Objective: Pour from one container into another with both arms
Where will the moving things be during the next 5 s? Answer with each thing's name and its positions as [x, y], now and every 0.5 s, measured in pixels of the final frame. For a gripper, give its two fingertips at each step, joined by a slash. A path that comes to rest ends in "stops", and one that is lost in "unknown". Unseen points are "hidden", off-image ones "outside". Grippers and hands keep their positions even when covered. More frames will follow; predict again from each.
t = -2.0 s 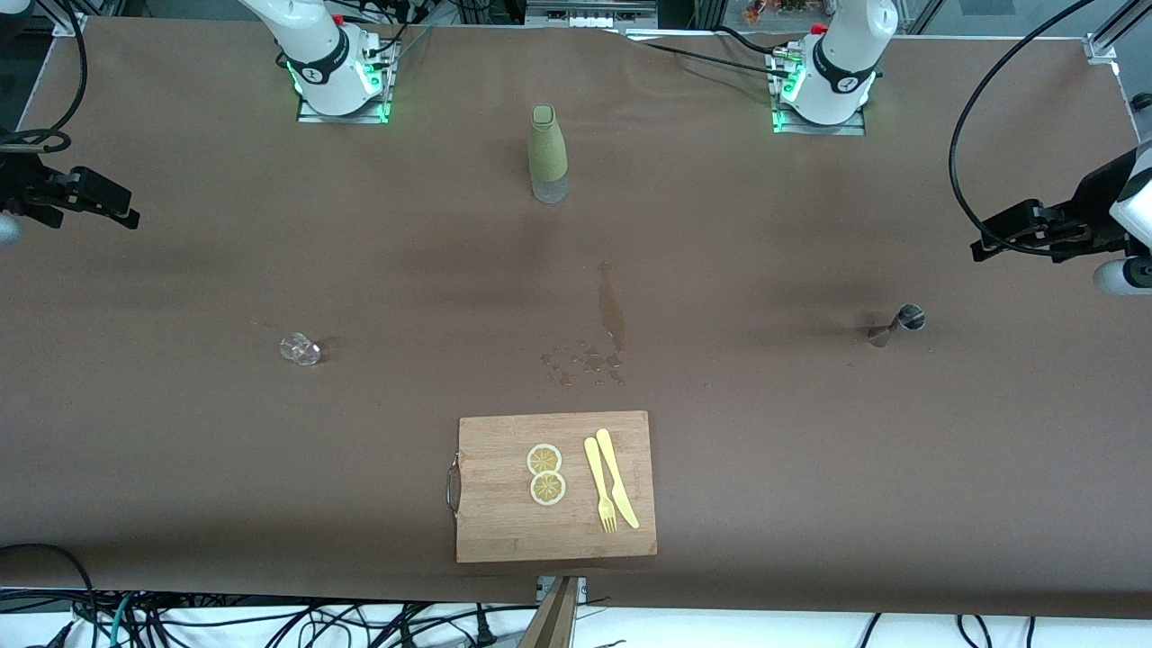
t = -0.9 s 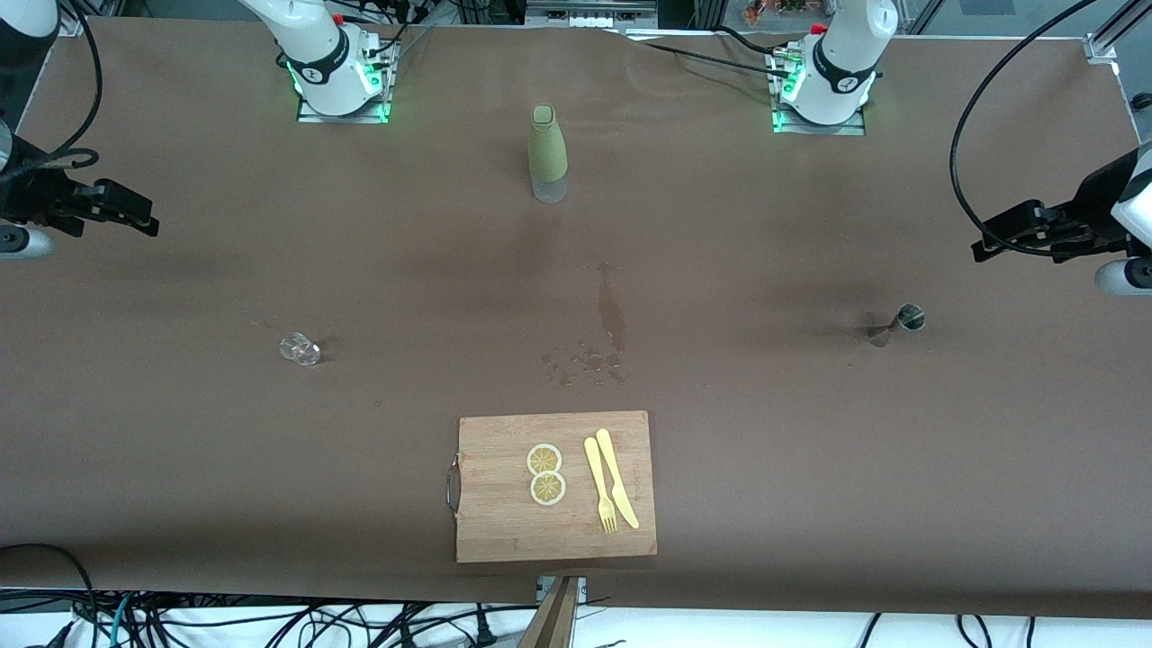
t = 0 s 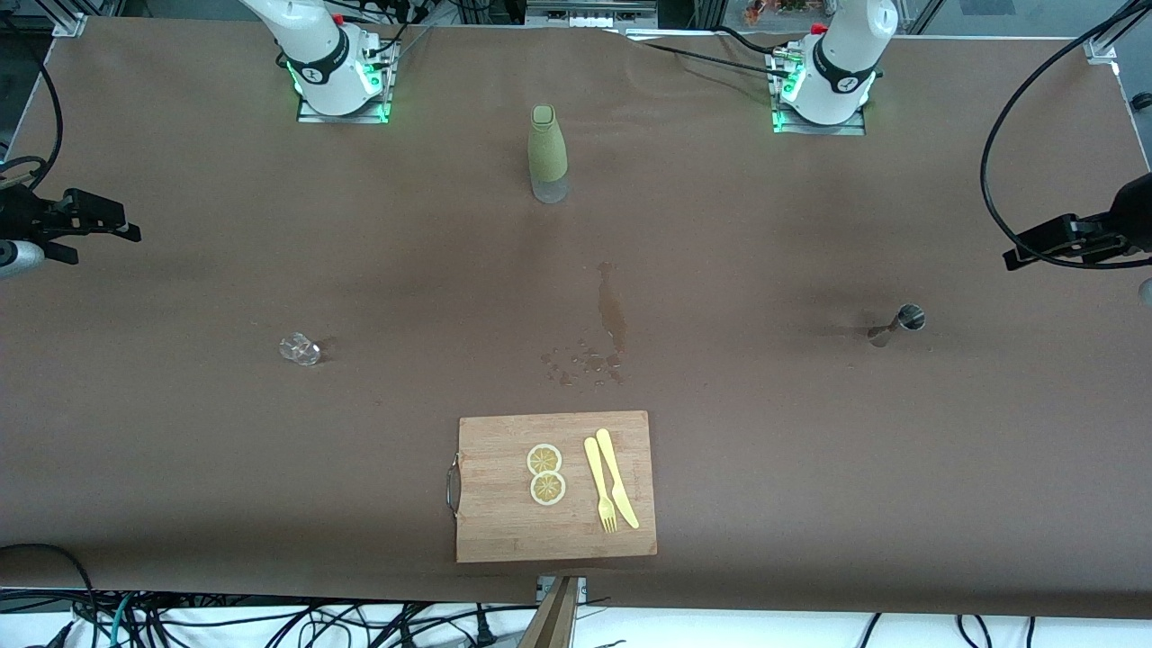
small clear glass: [301, 349] [301, 349] [301, 349] [301, 349] [301, 349] [301, 349] [301, 349] [301, 349] [301, 349] [325, 353] [366, 360]
robot's left gripper: [1006, 263]/[1076, 258] [1045, 255]/[1110, 261] [1062, 263]/[1099, 286] [1015, 286]/[1021, 328] [962, 309]/[966, 359] [929, 312]/[937, 360] [899, 312]/[904, 357] [886, 306]/[889, 351] [884, 303]/[886, 348] [885, 306]/[887, 342] [882, 318]/[883, 328]
robot's right gripper: [77, 256]/[135, 236] [104, 279]/[147, 242] [143, 310]/[165, 263] [198, 349]/[207, 298] [253, 376]/[261, 328] [300, 375]/[303, 329] [311, 372]/[313, 327] [319, 369]/[321, 331] [325, 354]/[325, 347] [327, 357]/[327, 350] [369, 371]/[369, 364]

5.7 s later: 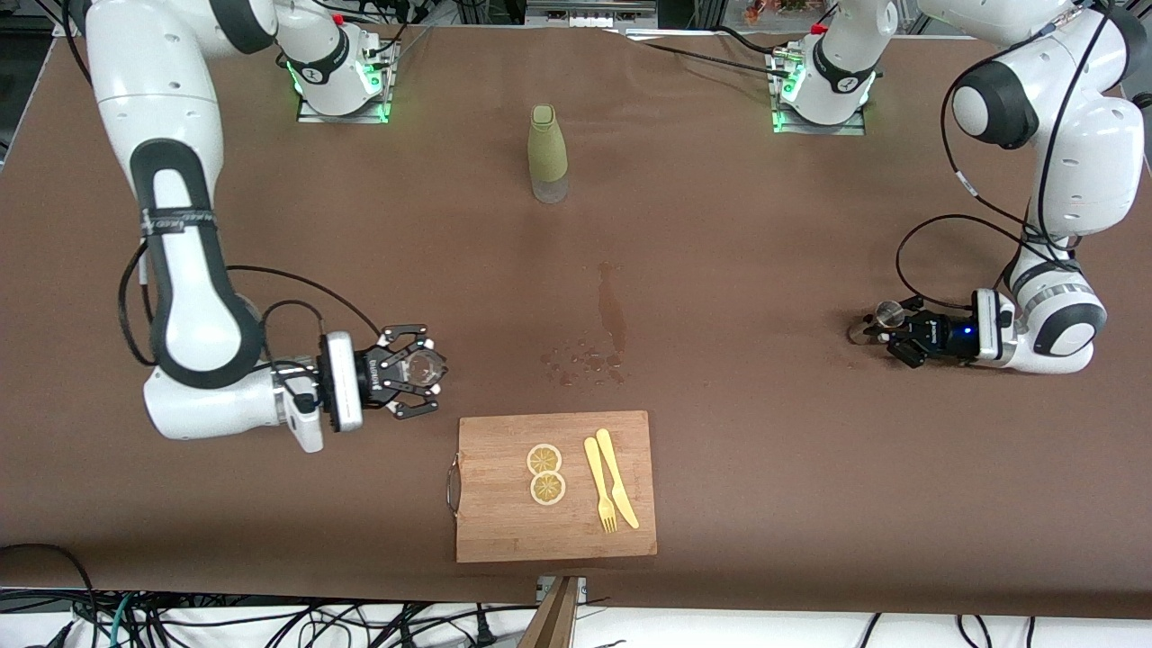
small clear glass: [425, 369] [478, 362] [517, 355] [529, 344] [541, 333] [553, 329] [562, 328] [566, 329] [570, 329] [558, 333] [539, 337]
metal jigger: [877, 324] [780, 345] [699, 356] [650, 352] [601, 347] [583, 348] stops
robot's left gripper: [866, 320]/[866, 330] [792, 343]/[791, 355] [679, 356]/[677, 367] [615, 343]/[613, 354] [592, 340]/[590, 351] [583, 341]/[581, 353] [573, 341]/[571, 353] stops
robot's right gripper: [454, 367]/[453, 359] [502, 368]/[502, 359] [549, 359]/[549, 351] [541, 355]/[541, 347] [548, 342]/[549, 334] [548, 337]/[549, 329] [552, 333]/[552, 326] [554, 331]/[555, 323] [554, 332]/[554, 324] [552, 336]/[553, 328] [545, 345]/[546, 336]

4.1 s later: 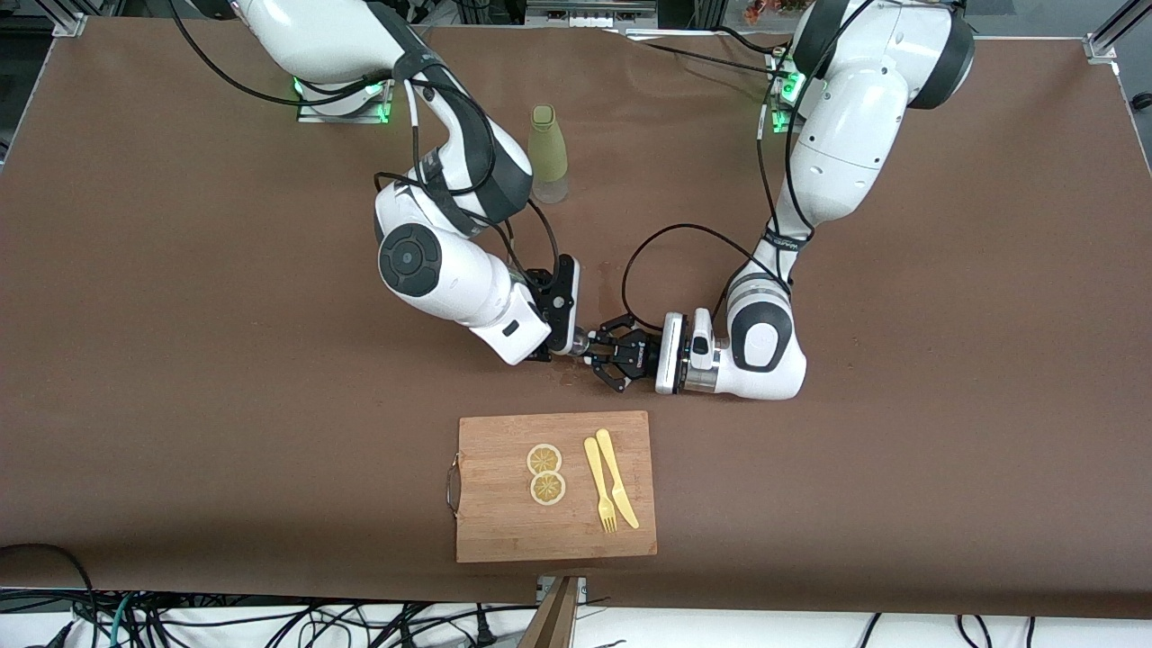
small clear glass: [571, 329] [557, 333] [530, 338] [450, 347] [371, 356] [342, 357] [327, 356] [316, 356] stops
metal jigger: [576, 349] [575, 349] [593, 351] [688, 358] [783, 366] [826, 353] [856, 336] [878, 322] stops
robot's left gripper: [572, 341]/[570, 353] [572, 341]/[570, 353] [575, 345]/[574, 357] [642, 368]/[640, 380] [762, 368]/[762, 380] [854, 345]/[855, 356] [869, 324]/[870, 334] [867, 319]/[868, 329] [871, 316]/[871, 332] [903, 301]/[904, 346] [977, 303]/[974, 352]
robot's right gripper: [554, 332]/[554, 324] [552, 336]/[553, 329] [541, 347]/[543, 339] [482, 360]/[483, 351] [399, 362]/[399, 353] [337, 353]/[336, 346] [331, 353]/[330, 346] [344, 364]/[345, 350] [329, 381]/[332, 336] [285, 368]/[287, 321] [224, 355]/[226, 306]

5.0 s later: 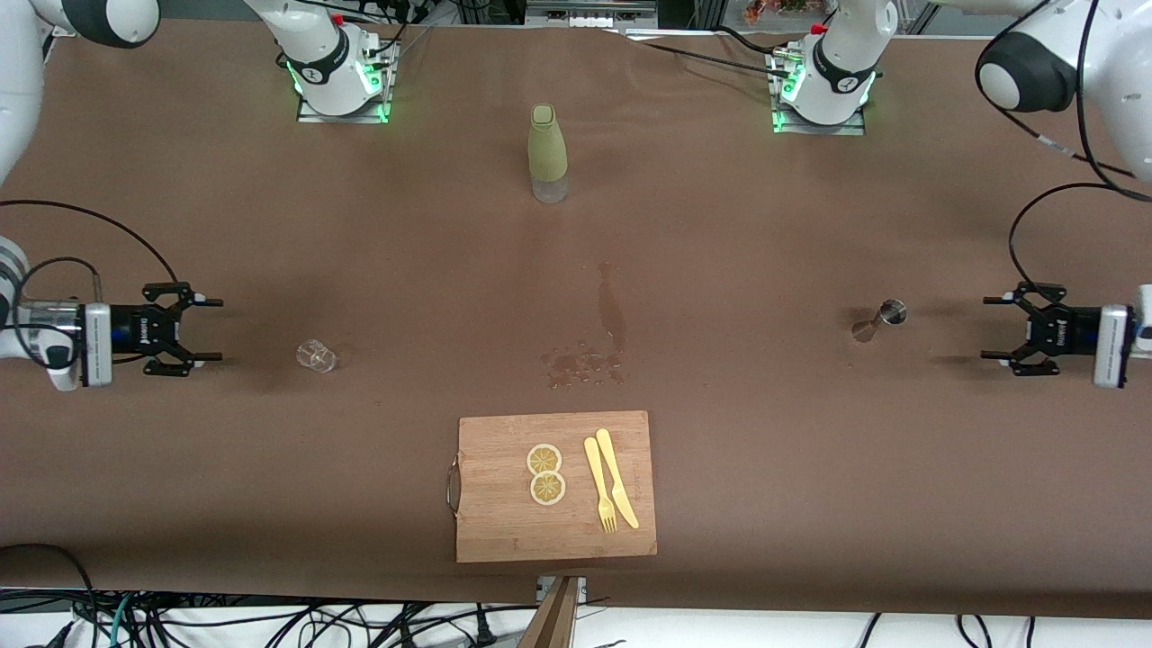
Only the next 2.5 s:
robot's left gripper: [981, 303]/[979, 352] [1006, 299]/[1026, 339] [1054, 307]/[1112, 347] [1035, 285]/[1112, 302] [992, 238]/[1062, 230] [967, 229]/[1041, 237]
robot's right gripper: [221, 354]/[223, 305] [156, 327]/[168, 281] [91, 263]/[131, 233] [90, 222]/[157, 218] [79, 231]/[148, 239] [87, 228]/[157, 234]

